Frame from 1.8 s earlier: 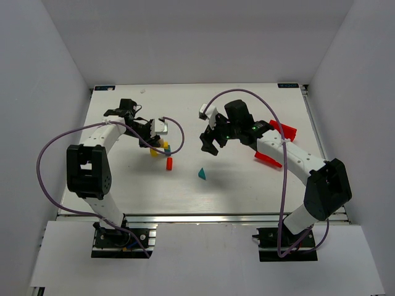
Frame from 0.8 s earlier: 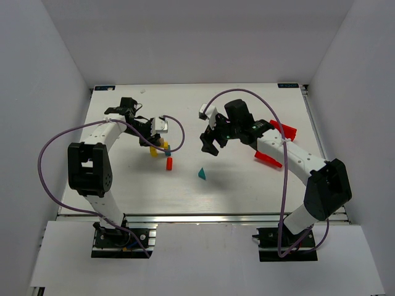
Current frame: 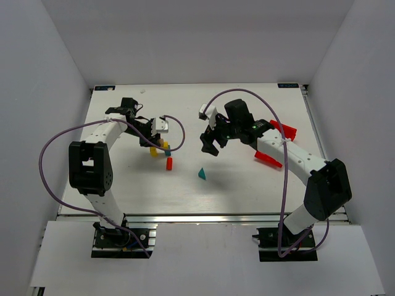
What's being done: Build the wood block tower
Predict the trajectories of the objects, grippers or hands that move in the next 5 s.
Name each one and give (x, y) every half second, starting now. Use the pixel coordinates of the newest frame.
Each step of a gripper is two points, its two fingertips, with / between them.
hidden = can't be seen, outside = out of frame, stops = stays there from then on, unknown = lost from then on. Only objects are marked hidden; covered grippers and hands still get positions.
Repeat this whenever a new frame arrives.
red cylinder block: (169, 163) (169, 163) (169, 163) (169, 163) (169, 163) hidden hidden hidden (182, 174) (176, 167) (171, 162)
robot's left gripper: (161, 140)/(161, 145) (160, 138)/(161, 148) (160, 129)/(161, 146) (138, 91)/(157, 100) (107, 150)/(124, 135) (106, 164)/(123, 149) (107, 166)/(123, 151) (106, 167)/(124, 152) (143, 156)/(158, 151) (163, 156)/(169, 157) (165, 157)/(169, 158)
robot's right gripper: (202, 149)/(210, 134) (202, 150)/(209, 134) (202, 148)/(210, 132) (208, 140)/(225, 132) (181, 165)/(199, 158) (164, 167)/(182, 162) (167, 166)/(177, 163) (172, 167)/(177, 166) (181, 177)/(184, 172) (175, 173)/(177, 167) (169, 165)/(170, 159)

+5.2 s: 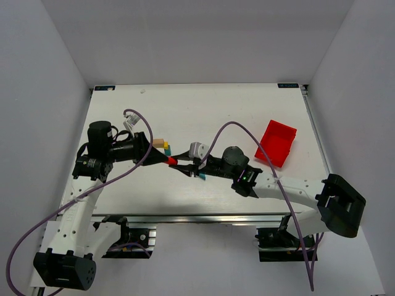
red cylinder block: (170, 160) (169, 159) (164, 154) (155, 143) (156, 136) (158, 130) (158, 133) (158, 137) stops
robot's left gripper: (166, 157)/(168, 158) (165, 158)/(168, 159) (165, 157)/(167, 158) (149, 142)/(154, 141) (137, 129)/(143, 127) (153, 128)/(159, 127) (155, 131)/(161, 130) (154, 136)/(160, 135) stops
robot's right gripper: (169, 163)/(170, 157) (167, 162)/(169, 155) (167, 162)/(168, 156) (172, 162)/(180, 141) (202, 147)/(218, 132) (212, 144)/(227, 131) (214, 145)/(230, 133) stops

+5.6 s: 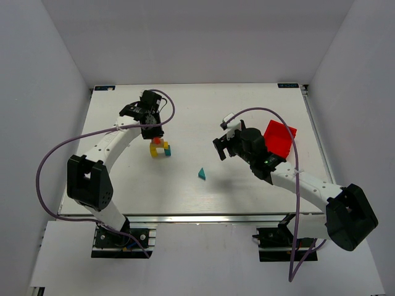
teal triangular block: (202, 174) (202, 174) (202, 174) hidden hidden hidden (200, 172) (191, 160) (184, 151) (184, 146) (185, 144)
robot's left gripper: (153, 137)/(159, 137) (153, 137)/(159, 136) (149, 138)/(163, 136) (139, 131)/(160, 126) (120, 152)/(142, 144) (118, 157)/(140, 148) (129, 158)/(150, 150) (160, 155)/(176, 150) (171, 148)/(185, 145) (177, 149)/(189, 146) (179, 146)/(188, 144)
robot's right gripper: (216, 145)/(231, 133) (215, 145)/(231, 133) (215, 145)/(230, 133) (208, 159)/(221, 145) (201, 181)/(210, 168) (201, 178)/(207, 172) (202, 174)/(202, 174) (191, 161)/(192, 160) (185, 155)/(186, 154) (184, 151)/(185, 151) (184, 149)/(185, 149)

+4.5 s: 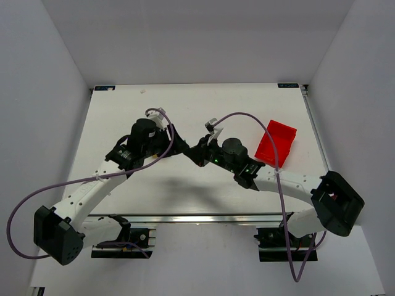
teal triangular block: (185, 146) (185, 144) (185, 143) (184, 130) (184, 102) hidden (157, 131) stops
robot's left gripper: (177, 149)/(189, 146) (178, 146)/(188, 144) (181, 145)/(187, 144) (180, 135)/(186, 135) (178, 101)/(183, 107) (168, 127)/(169, 134) (154, 131)/(155, 137) stops
robot's right gripper: (184, 151)/(185, 151) (184, 149)/(185, 149) (184, 149)/(185, 149) (179, 157)/(192, 146) (199, 158)/(212, 143) (206, 158)/(219, 145) stops

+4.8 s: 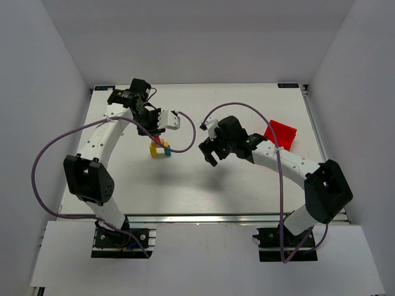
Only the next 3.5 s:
robot's left gripper: (154, 129)/(154, 135) (155, 130)/(155, 136) (155, 129)/(155, 136) (155, 129)/(155, 137) (156, 124)/(155, 140) (149, 82)/(164, 100) (115, 161)/(135, 149) (100, 180)/(120, 165)
robot's right gripper: (206, 159)/(218, 146) (206, 159)/(218, 146) (207, 158)/(219, 144) (207, 157)/(220, 144) (207, 157)/(220, 143) (214, 148)/(230, 139) (241, 158)/(261, 156) (242, 164)/(262, 163)

